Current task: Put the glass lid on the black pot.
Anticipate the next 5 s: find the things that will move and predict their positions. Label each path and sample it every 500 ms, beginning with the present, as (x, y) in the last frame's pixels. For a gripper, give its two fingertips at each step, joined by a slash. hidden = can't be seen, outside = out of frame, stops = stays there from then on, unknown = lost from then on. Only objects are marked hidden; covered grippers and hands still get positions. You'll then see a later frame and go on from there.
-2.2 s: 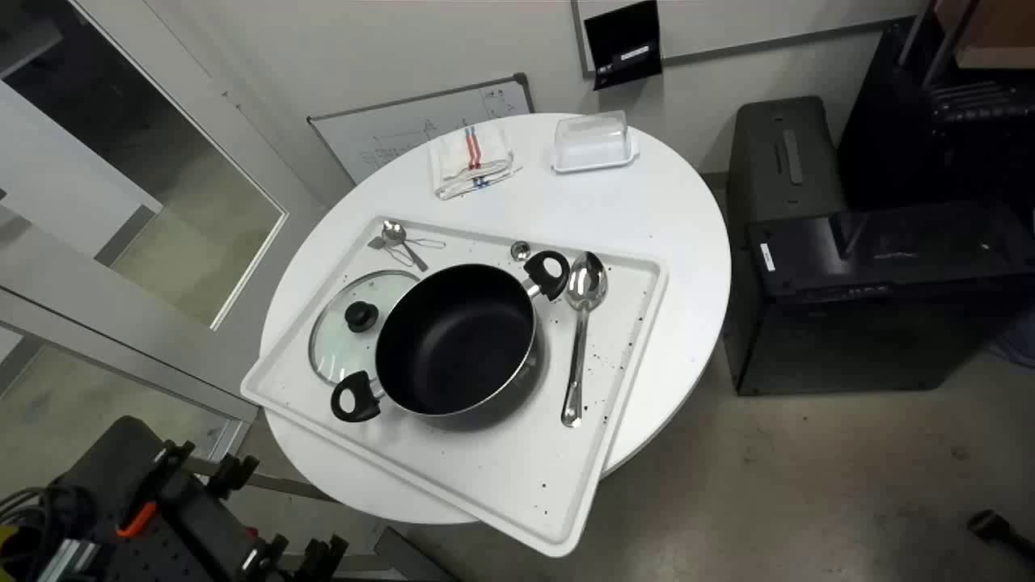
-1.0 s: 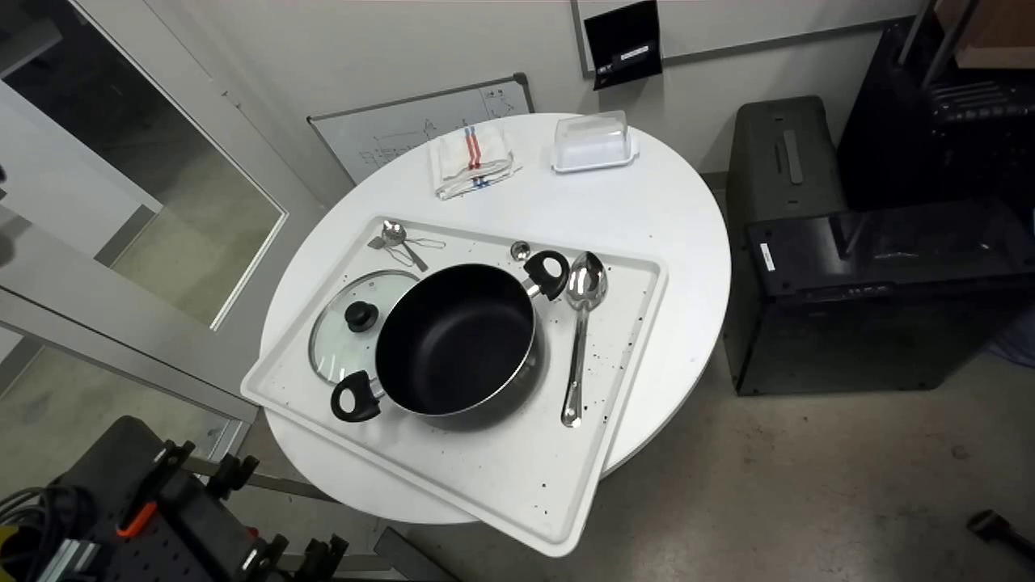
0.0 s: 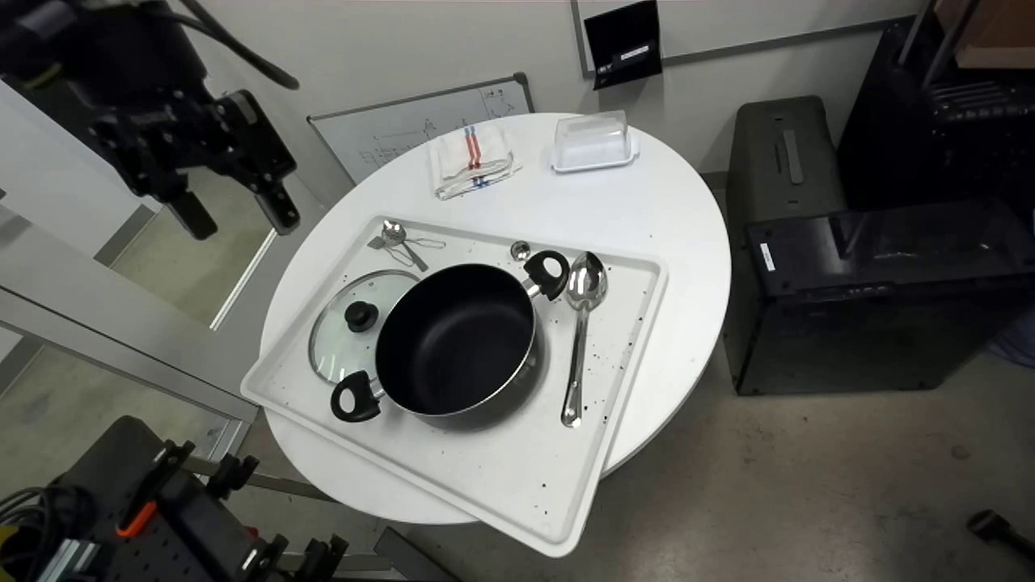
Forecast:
glass lid with black knob: (370, 328) (370, 328) (370, 328) (370, 328) (370, 328) (370, 328) (370, 328) (371, 327) (373, 323) (365, 309) (357, 296)
gripper: (293, 232)/(217, 238) (347, 252)/(279, 275) (355, 263)/(298, 292) (353, 281)/(302, 312) (357, 297)/(311, 330) (370, 301)/(328, 332) (380, 301)/(340, 331) (379, 305)/(353, 325) (376, 303)/(356, 319) (372, 295)/(352, 311) (357, 273)/(337, 290)

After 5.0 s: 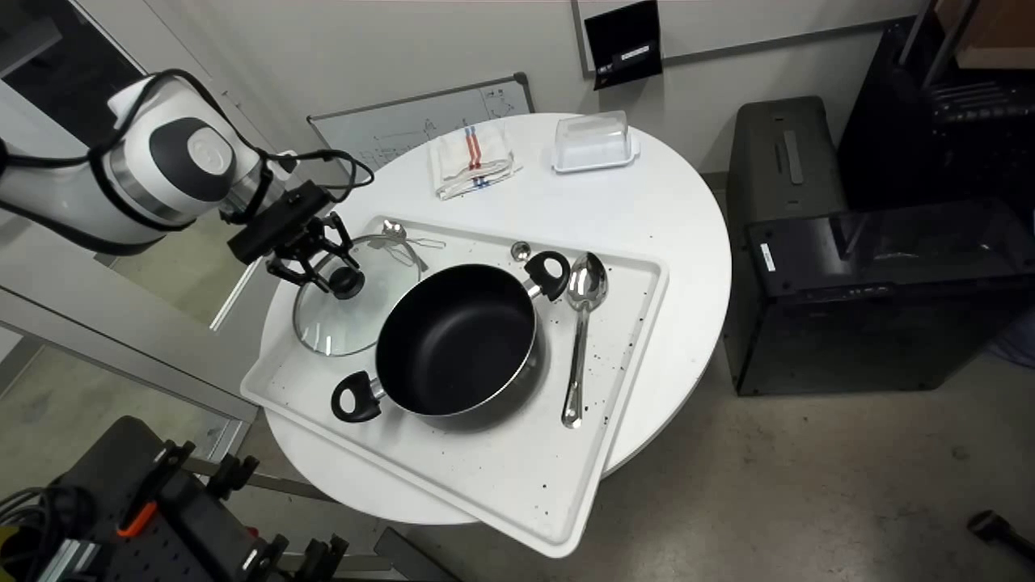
glass lid with black knob: (357, 296) (343, 283) (336, 278) (360, 278) (393, 292) (423, 308) (436, 321) (442, 327) (447, 331) stops
gripper: (357, 273)/(337, 290) (342, 260)/(321, 279) (335, 253)/(313, 272) (358, 249)/(333, 268) (395, 262)/(366, 279) (427, 277)/(396, 293) (439, 294)/(408, 309) (448, 298)/(417, 312) (452, 304)/(422, 317) (455, 308)/(424, 321) (459, 310)/(429, 322)

